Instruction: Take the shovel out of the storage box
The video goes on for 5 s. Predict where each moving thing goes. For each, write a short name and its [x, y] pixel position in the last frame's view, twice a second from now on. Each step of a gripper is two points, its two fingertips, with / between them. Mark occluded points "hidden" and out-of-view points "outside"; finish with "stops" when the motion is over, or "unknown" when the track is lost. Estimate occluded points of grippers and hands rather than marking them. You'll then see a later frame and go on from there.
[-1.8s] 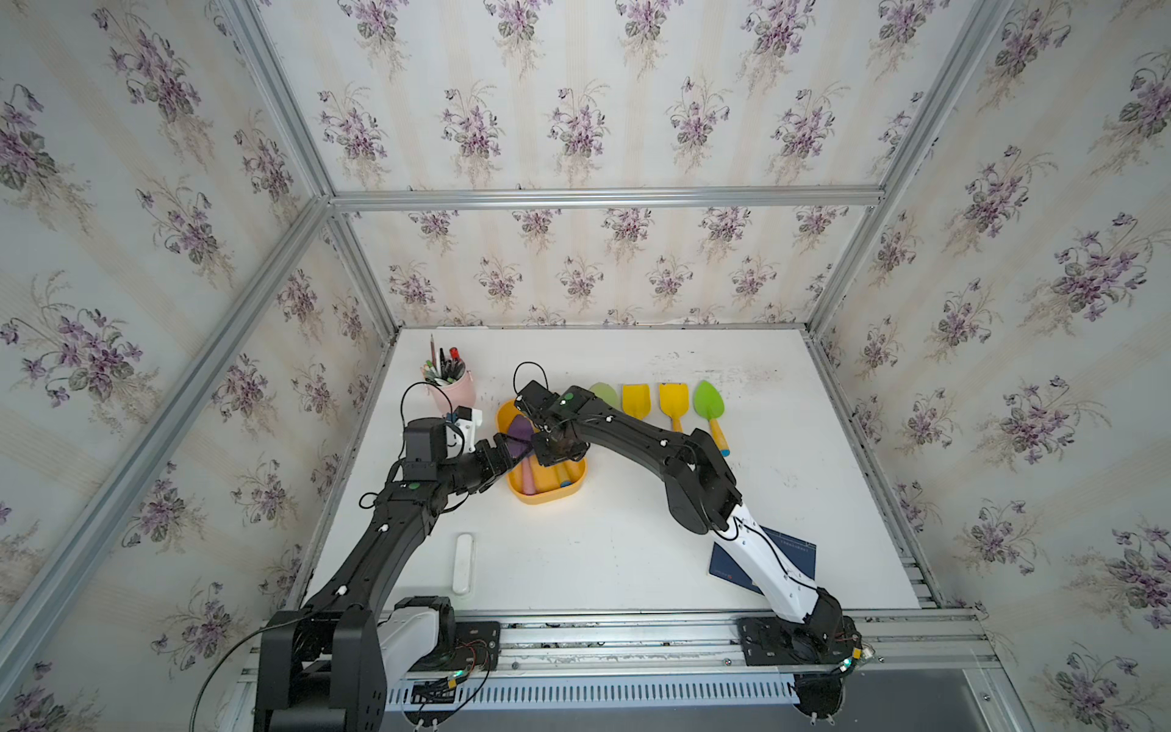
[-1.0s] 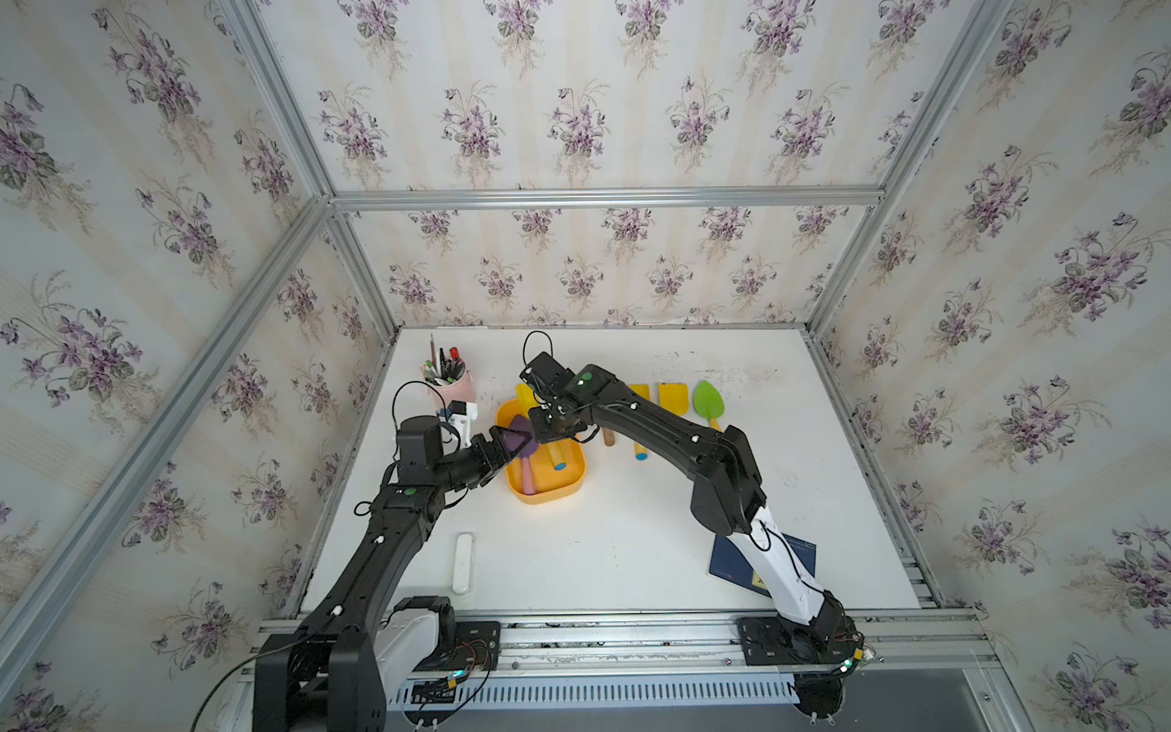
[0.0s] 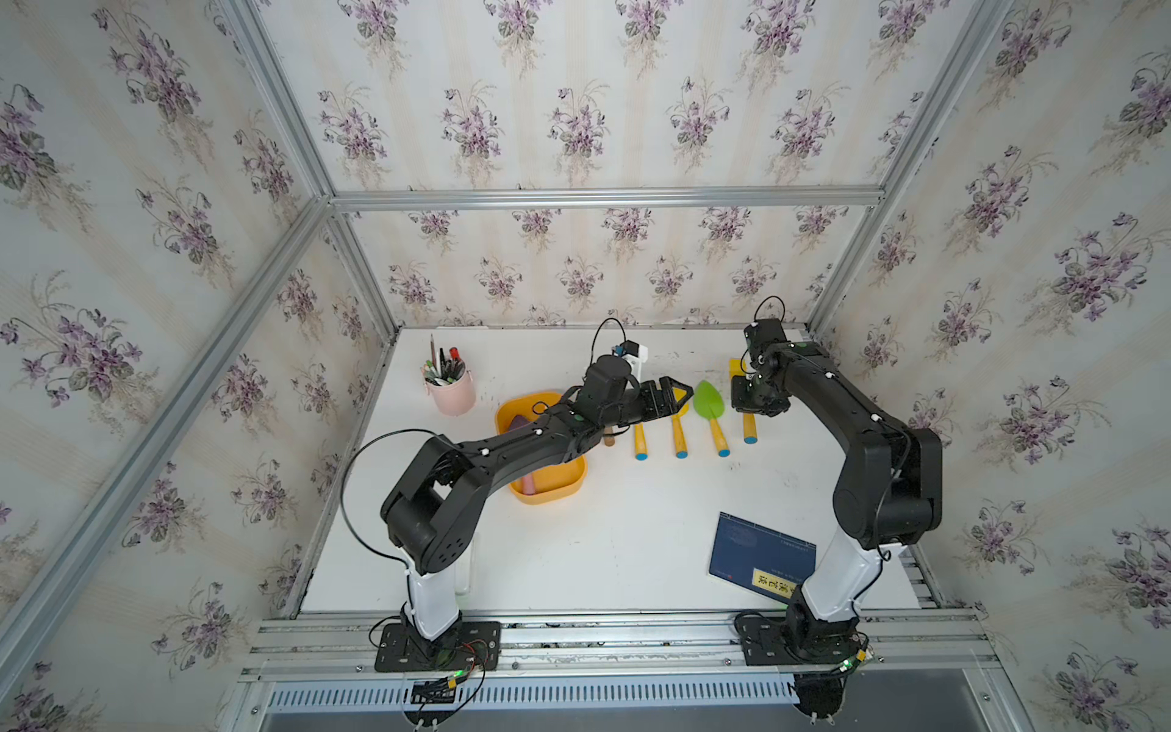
robot's left gripper: [662, 399]/[691, 390] [678, 411]/[707, 404] [678, 414]/[707, 407] [677, 416]/[706, 409] [675, 417]/[704, 410] [618, 405]/[644, 393] [500, 430]/[525, 414] [487, 476]/[509, 457] stops
robot's right gripper: [740, 408]/[749, 409] [747, 418]/[755, 419] [745, 426]/[752, 426] [742, 427]/[751, 427] [739, 426]/[755, 427] [696, 402]/[714, 402] [548, 438]/[565, 432] [529, 471]/[547, 465] [519, 471]/[538, 465] [535, 463]/[551, 458] [528, 467]/[545, 460]

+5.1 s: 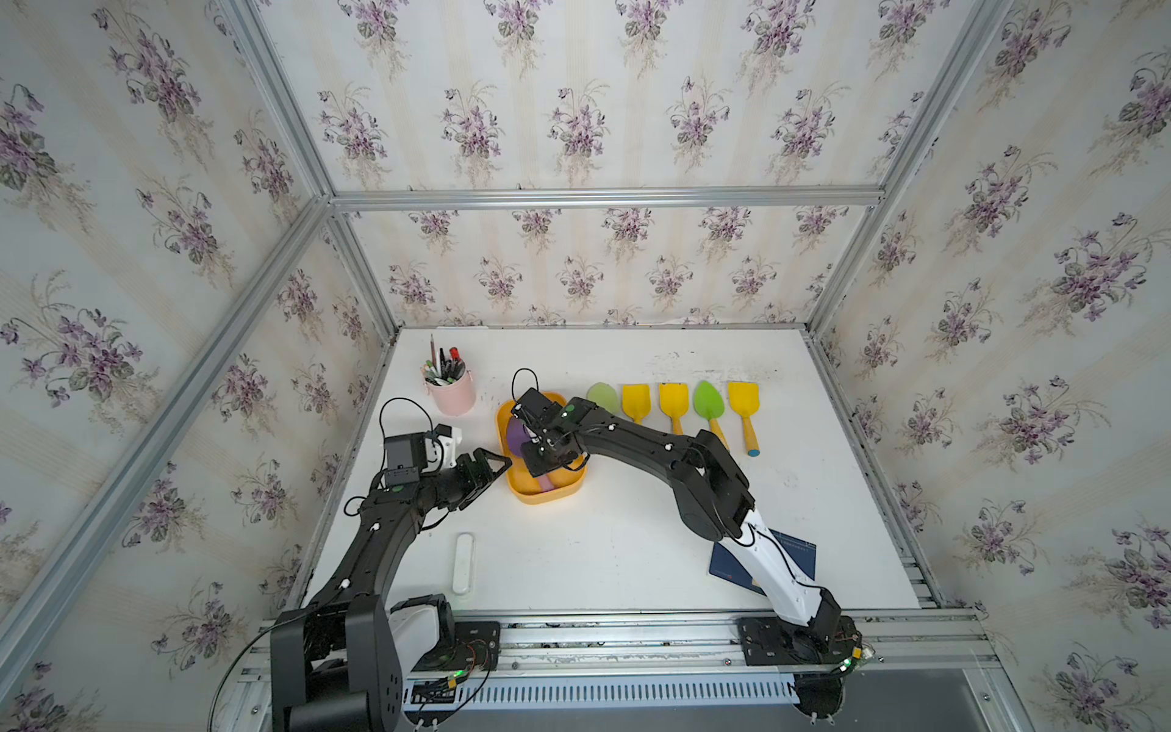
purple shovel with pink handle: [531, 450] [531, 448] [556, 404] [705, 393] [771, 399] [784, 411] stops
robot's left gripper: [491, 481]/[510, 462] [492, 480]/[511, 461] [519, 445]/[539, 430] [641, 405]/[669, 398] [713, 405]/[743, 401] [714, 415]/[744, 412] [710, 421]/[740, 419] [709, 421]/[739, 419] [708, 423]/[737, 422] [681, 408]/[715, 406] [540, 392]/[588, 406]
robot's right gripper: [530, 469]/[546, 463] [536, 465]/[542, 463] [558, 423]/[567, 421] [718, 400]/[728, 400] [784, 416]/[794, 418] [787, 424]/[797, 425] [780, 432]/[789, 432] [776, 431]/[787, 433] [773, 430]/[791, 432] [782, 403]/[810, 408] [729, 396]/[771, 398]

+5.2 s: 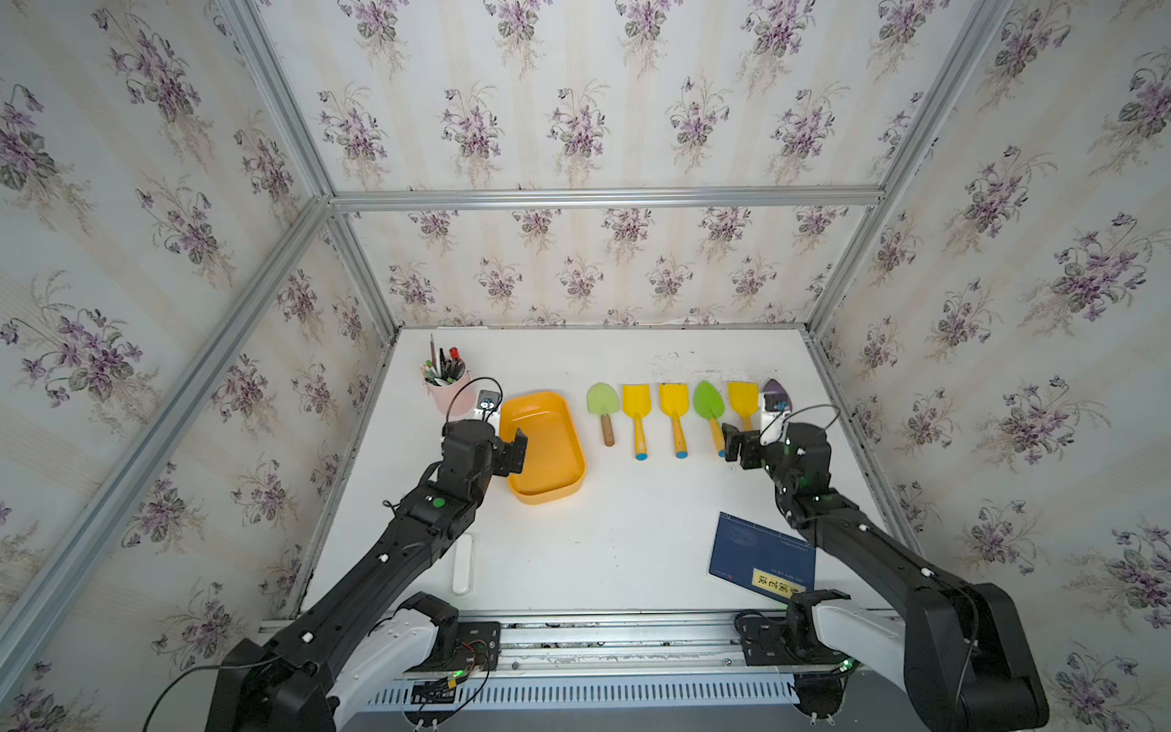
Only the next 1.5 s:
robot's left gripper: [469, 422]/[518, 431] [435, 436]/[482, 438] [449, 421]/[492, 425] [449, 421]/[492, 425]

